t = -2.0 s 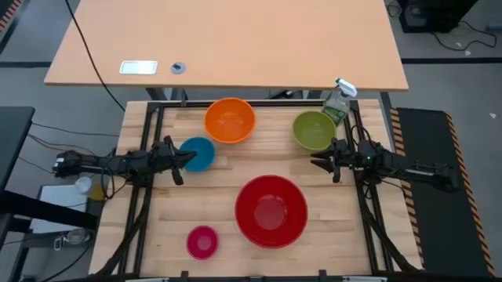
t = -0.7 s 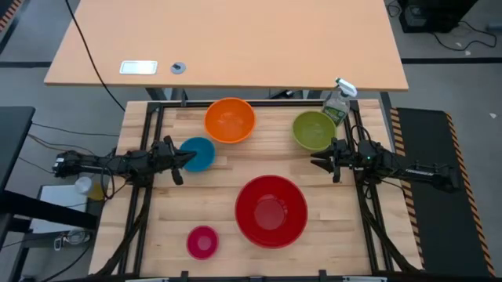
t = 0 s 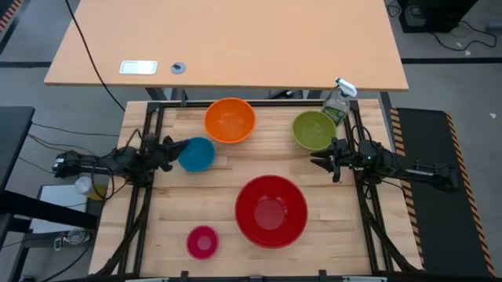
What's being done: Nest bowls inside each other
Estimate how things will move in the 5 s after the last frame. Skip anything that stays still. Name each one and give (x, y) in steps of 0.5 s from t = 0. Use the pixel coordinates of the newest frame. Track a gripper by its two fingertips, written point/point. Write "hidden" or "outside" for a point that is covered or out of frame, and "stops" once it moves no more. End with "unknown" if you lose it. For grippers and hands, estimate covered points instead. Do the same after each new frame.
orange bowl: (230, 121) (230, 121) (230, 121) (230, 121) (230, 121) (230, 121) (231, 122) (234, 130) (235, 132) (241, 141) (257, 168)
robot's left gripper: (188, 140)/(187, 141) (174, 128)/(174, 128) (183, 124)/(183, 124) (194, 125)/(194, 125) (193, 124)/(196, 125) (191, 123)/(198, 123) (192, 123)/(198, 123) (192, 123)/(198, 124) (193, 124)/(199, 125) (194, 124)/(200, 125) (197, 126)/(202, 127)
robot's right gripper: (310, 159)/(311, 154) (327, 136)/(325, 131) (309, 141)/(308, 137) (271, 116)/(273, 113) (258, 117)/(265, 112) (248, 117)/(257, 112) (249, 118)/(253, 115) (250, 116)/(251, 116) (247, 116)/(248, 115) (245, 118)/(246, 117) (249, 146)/(249, 145)

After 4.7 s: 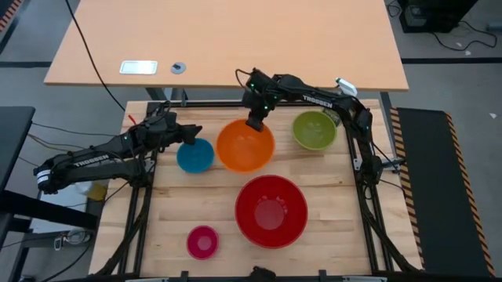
orange bowl: (245, 146) (265, 183) (270, 205) stops
robot's right gripper: (246, 125)/(247, 124) (253, 160)/(252, 158) (253, 185)/(252, 183) (252, 191)/(251, 189) (255, 189)/(253, 184) (259, 182)/(256, 176) (264, 155)/(264, 145) (295, 139)/(300, 128) (310, 134)/(320, 129) (331, 137)/(342, 136) (326, 137)/(336, 139)

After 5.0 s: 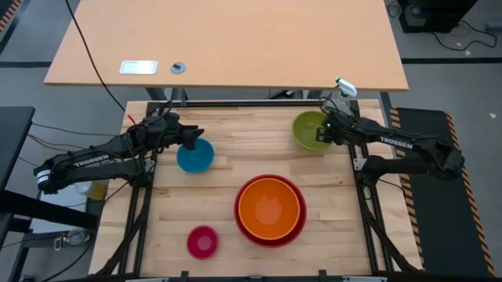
green bowl: (314, 130) (314, 130) (308, 134) (300, 136) (289, 138) (282, 164) (273, 202) (272, 211) stops
robot's right gripper: (326, 137)/(336, 139) (329, 137)/(333, 138) (325, 136)/(326, 136) (315, 134)/(316, 134) (298, 126)/(299, 126) (285, 149)/(285, 148) (271, 184)/(271, 182) (267, 190)/(267, 188) (268, 190)/(268, 188) (271, 192)/(271, 186) (274, 185)/(274, 178)

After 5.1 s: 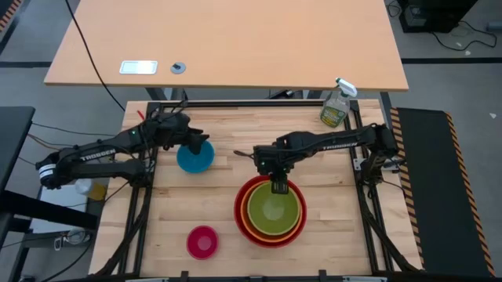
blue bowl: (195, 155) (195, 155) (195, 155) (196, 155) (198, 155) (204, 158) (226, 170) (248, 182) (264, 194) (272, 204) (273, 208)
robot's left gripper: (203, 132)/(209, 136) (190, 139)/(197, 144) (186, 140)/(193, 145) (185, 143)/(191, 147) (189, 146)/(189, 146) (191, 146)/(192, 146) (217, 140)/(218, 140) (242, 157)/(242, 158) (262, 183)/(262, 183) (268, 192)/(268, 193) (262, 192)/(263, 193)
robot's right gripper: (274, 180)/(274, 173) (267, 162)/(269, 155) (268, 160)/(269, 150) (267, 159)/(267, 149) (266, 156)/(267, 147) (267, 152)/(268, 143) (276, 129)/(279, 120) (294, 114)/(300, 105) (303, 108)/(310, 99) (302, 112)/(307, 103) (296, 117)/(301, 107)

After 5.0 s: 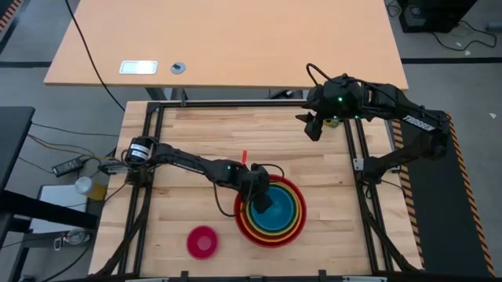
small pink bowl: (202, 242) (202, 242) (202, 242) (202, 242) (202, 242) (204, 243) (206, 243) (208, 244) (212, 235) (217, 221) (216, 219)
robot's left gripper: (262, 192)/(263, 193) (261, 190)/(264, 195) (242, 182)/(245, 188) (210, 206)/(211, 214) (202, 221)/(202, 228) (201, 219)/(203, 229) (203, 223)/(204, 228) (205, 226)/(205, 227) (222, 233)/(222, 233) (222, 217)/(222, 217) (215, 213)/(217, 222)
robot's right gripper: (296, 117)/(301, 107) (294, 122)/(298, 111) (293, 129)/(297, 118) (293, 135)/(296, 124) stops

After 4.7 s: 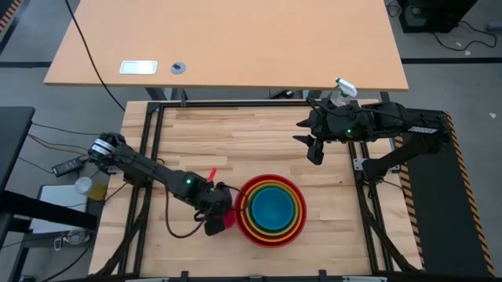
small pink bowl: (220, 215) (213, 221) (213, 219) (213, 218) (208, 215) (212, 211) (252, 209) (275, 210) (272, 213) stops
robot's left gripper: (219, 211)/(219, 213) (217, 221)/(219, 230) (217, 228)/(218, 238) (211, 230)/(211, 240) (209, 230)/(209, 231) (213, 228)/(213, 229) (257, 215)/(257, 216) (269, 223)/(269, 224) (271, 219)/(268, 229) (274, 211)/(273, 222) (268, 205)/(268, 214)
robot's right gripper: (293, 137)/(297, 126) (293, 137)/(297, 125) (291, 136)/(295, 124) (291, 136)/(294, 124) (291, 136)/(294, 124) (293, 136)/(297, 125) (314, 128)/(319, 118) (320, 132)/(326, 124) (307, 141)/(312, 132) (313, 136)/(318, 129) (311, 136)/(316, 128)

